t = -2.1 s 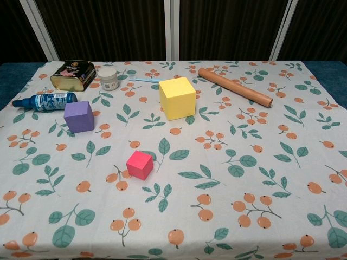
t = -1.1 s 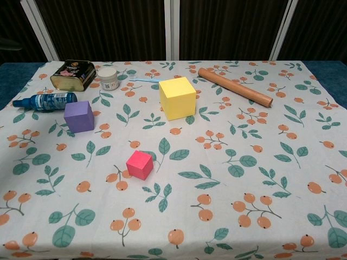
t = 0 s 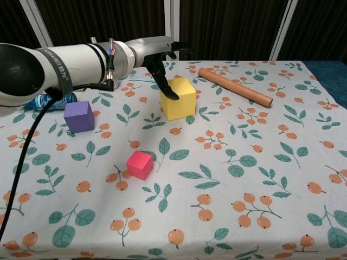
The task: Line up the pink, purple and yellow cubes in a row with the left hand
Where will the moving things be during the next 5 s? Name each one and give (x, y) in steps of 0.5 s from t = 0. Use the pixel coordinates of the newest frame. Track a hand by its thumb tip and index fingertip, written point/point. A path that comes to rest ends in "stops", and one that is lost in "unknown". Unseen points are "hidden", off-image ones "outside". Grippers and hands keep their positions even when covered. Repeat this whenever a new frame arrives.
yellow cube: (177, 98) (177, 98) (178, 97) (174, 101) (161, 109) (154, 111) stops
purple cube: (79, 116) (79, 116) (79, 116) (79, 116) (79, 116) (79, 116) (79, 116) (79, 116) (79, 117) (88, 112) (107, 105)
five-fingered robot hand: (177, 99)/(192, 51) (181, 107)/(193, 68) (186, 106)/(194, 80) (180, 109)/(190, 89) (164, 120)/(180, 100) (149, 112)/(168, 89) (110, 106)/(131, 75) (71, 118)/(84, 90) (74, 126)/(83, 100) (84, 120)/(92, 96) (103, 112)/(112, 90)

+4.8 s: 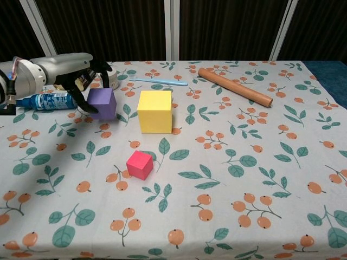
purple cube: (101, 103) (117, 107) (124, 109) (129, 111) (132, 112) stops
five-fingered robot hand: (97, 112)/(106, 89) (111, 114)/(121, 92) (119, 115)/(129, 94) (125, 117)/(135, 96) (129, 119)/(139, 97) (124, 118)/(138, 94) (98, 104)/(120, 78) (95, 142)/(127, 115) (119, 166)/(152, 141) (130, 174)/(156, 151) (132, 172)/(147, 152)

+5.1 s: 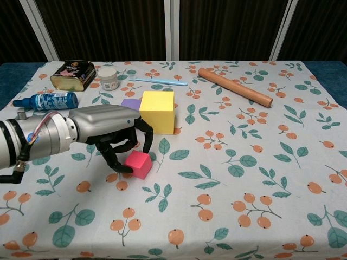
pink cube: (138, 164) (110, 144) (97, 111) (98, 108) (106, 110) (110, 111) (114, 113) (115, 115) stops
five-fingered robot hand: (132, 171)/(145, 153) (105, 150)/(114, 131) (95, 116)/(98, 99) (97, 113)/(99, 96) (104, 115)/(107, 99) (108, 116)/(112, 100) (111, 117)/(116, 102) (114, 118)/(120, 102) (102, 113)/(116, 89) (99, 115)/(114, 86) (107, 115)/(123, 87)

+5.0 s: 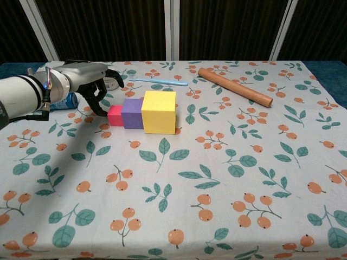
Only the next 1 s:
five-fingered robot hand: (107, 115)/(123, 87) (97, 109)/(110, 78) outside

